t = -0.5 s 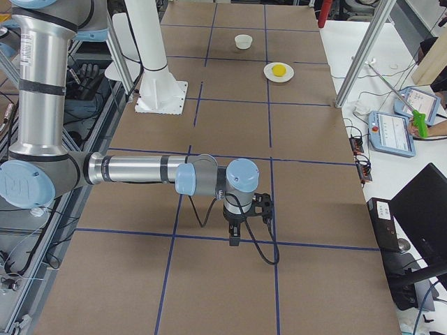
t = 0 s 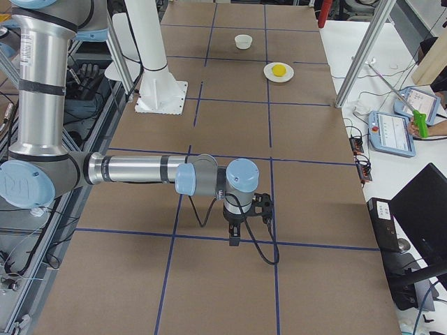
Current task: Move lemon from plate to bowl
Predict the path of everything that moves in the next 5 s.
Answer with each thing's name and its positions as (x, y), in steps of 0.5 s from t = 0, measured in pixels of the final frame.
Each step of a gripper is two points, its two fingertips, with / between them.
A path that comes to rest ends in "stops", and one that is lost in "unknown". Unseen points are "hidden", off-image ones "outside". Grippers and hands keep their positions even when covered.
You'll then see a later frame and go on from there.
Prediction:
yellow lemon: (279, 70) (279, 70) (279, 70) (279, 70) (279, 70) (279, 70) (279, 70) (279, 69) (279, 61) (272, 53) (260, 43)
right gripper: outside outside (265, 19)/(265, 15) (265, 33)/(265, 29) (273, 51)/(273, 46) (280, 67)/(280, 63) (278, 72)/(278, 67) (276, 75)/(277, 70) (276, 67)/(277, 62) (270, 58)/(270, 53) (258, 48)/(258, 43)

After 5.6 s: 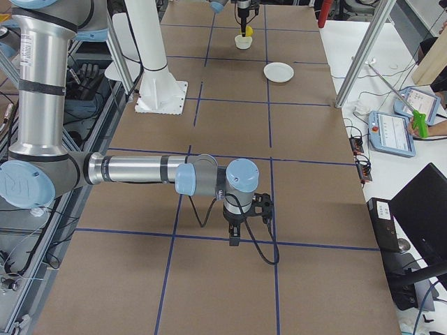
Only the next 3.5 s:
yellow lemon: (247, 31) (244, 36) (242, 40) stops

